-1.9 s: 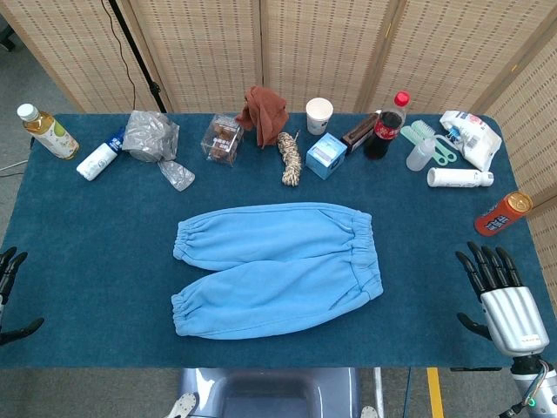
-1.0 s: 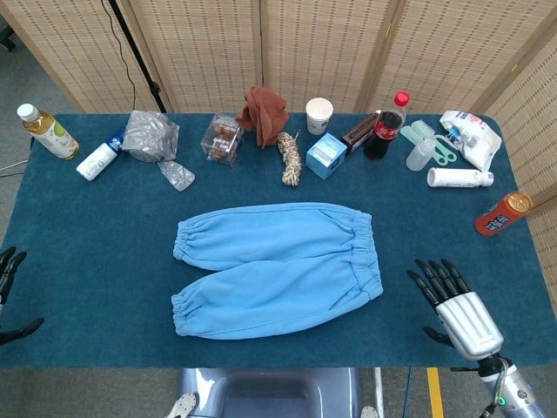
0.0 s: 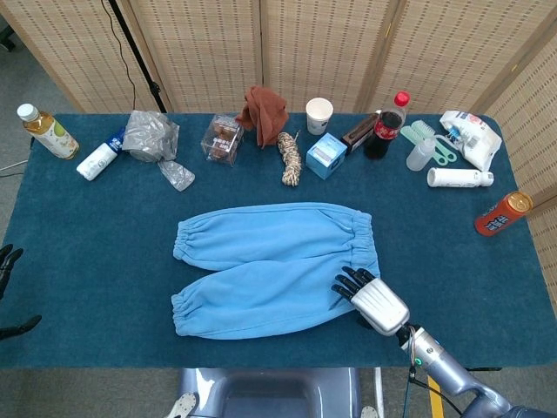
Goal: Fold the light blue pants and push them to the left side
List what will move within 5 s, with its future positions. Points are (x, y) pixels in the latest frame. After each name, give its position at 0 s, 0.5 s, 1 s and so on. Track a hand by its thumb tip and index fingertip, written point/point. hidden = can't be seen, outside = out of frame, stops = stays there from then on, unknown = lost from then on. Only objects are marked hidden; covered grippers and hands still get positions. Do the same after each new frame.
light blue pants: (276, 267) (276, 268) (275, 268) (275, 267) (275, 265) (275, 264) (276, 262) (275, 256) (276, 247) (277, 242) (277, 239)
left robot hand: (41, 316)/(23, 249) (45, 317)/(29, 250) (108, 327)/(120, 275) (157, 337)/(189, 297) (177, 340)/(212, 305) (187, 336)/(207, 316) (185, 320)/(197, 307) (185, 304)/(191, 292) (183, 280)/(184, 268) (185, 262)/(183, 252) (185, 251)/(183, 241)
right robot hand: (358, 320)/(332, 287) (356, 311)/(343, 293) (354, 307)/(343, 291) (353, 304)/(344, 288) (356, 300)/(348, 286) (360, 298)/(352, 283) (359, 300)/(352, 286) (356, 294)/(352, 280) (350, 262)/(350, 248) (348, 240)/(348, 226) (346, 226)/(345, 212)

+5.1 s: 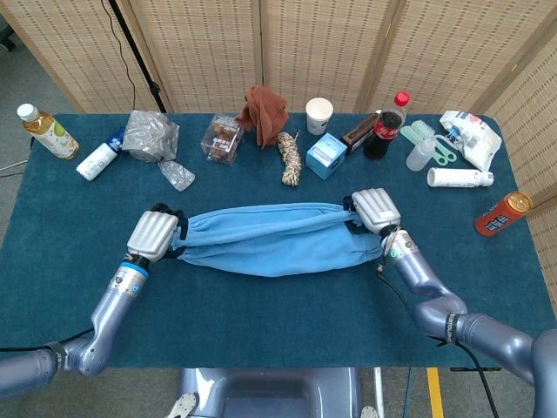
left robot hand: (184, 249)/(183, 239) (180, 246)/(188, 211) (180, 247)/(197, 204) (186, 249)/(208, 212) (189, 249)/(206, 225) (187, 250)/(199, 231) (185, 256)/(198, 239) (176, 268)/(200, 234) (138, 269)/(158, 213) (91, 275)/(88, 212) (64, 283)/(52, 218)
right robot hand: (346, 223)/(345, 209) (352, 224)/(342, 188) (355, 233)/(340, 181) (366, 243)/(353, 183) (374, 244)/(364, 182) (374, 246)/(364, 183) (375, 247)/(365, 185) (376, 248)/(366, 187) (385, 258)/(369, 198) (388, 277)/(357, 230) (367, 271)/(335, 241)

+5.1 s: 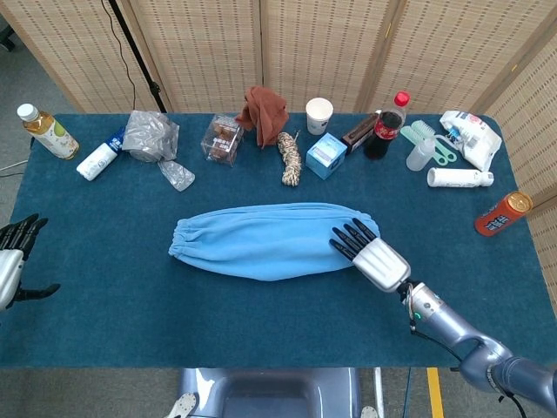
light blue pants: (277, 240) (277, 240) (276, 241) (272, 241) (258, 240) (241, 239) (232, 237) stops
left robot hand: (60, 285)/(47, 219) (61, 287)/(50, 220) (61, 287)/(49, 221) (60, 289)/(48, 222) (58, 290)/(46, 223) (55, 287)/(41, 221) (54, 284)/(40, 219) (58, 285)/(47, 220) (86, 282)/(86, 218) (127, 275)/(143, 214) (198, 284)/(239, 239)
right robot hand: (361, 268)/(330, 241) (360, 261)/(333, 235) (358, 258)/(338, 236) (346, 256)/(329, 237) (312, 251)/(294, 227) (257, 251)/(238, 226) (220, 250)/(200, 228) (216, 245)/(186, 204) (281, 243)/(255, 187) (386, 246)/(375, 185) (434, 266)/(434, 204)

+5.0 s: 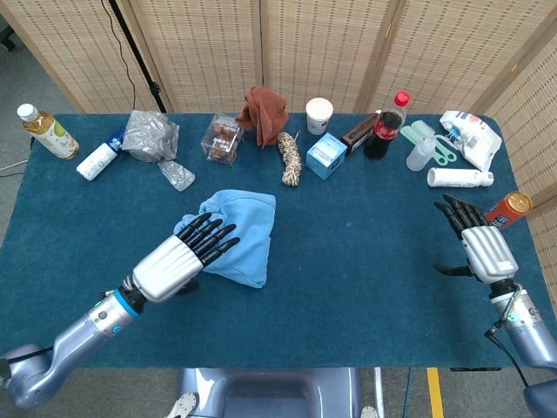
light blue pants: (228, 237) (228, 237) (219, 235) (216, 234) (219, 234) (220, 234) (220, 234) (216, 234) (189, 224) (140, 215) (99, 220)
left robot hand: (198, 284)/(239, 239) (213, 280)/(254, 249) (186, 275)/(222, 232) (186, 272)/(219, 227) (194, 265)/(227, 222) (197, 264)/(229, 222) (198, 262)/(228, 227) (193, 259)/(220, 229) (166, 249)/(193, 218) (117, 244)/(142, 208) (79, 251)/(105, 211)
right robot hand: (434, 266)/(434, 204) (446, 285)/(460, 223) (443, 292)/(456, 229) (445, 292)/(460, 229) (447, 292)/(463, 228) (448, 292)/(465, 227) (450, 292)/(468, 227) (450, 292)/(469, 227) (448, 292)/(467, 227) (441, 295)/(458, 230) (435, 297)/(450, 232)

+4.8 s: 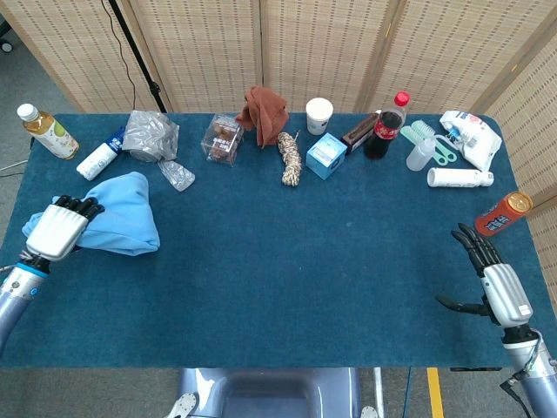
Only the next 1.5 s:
light blue pants: (101, 215) (97, 227) (98, 232) (99, 233)
left robot hand: (80, 247)/(104, 209) (79, 257)/(107, 215) (75, 271)/(105, 223) (74, 280)/(95, 227)

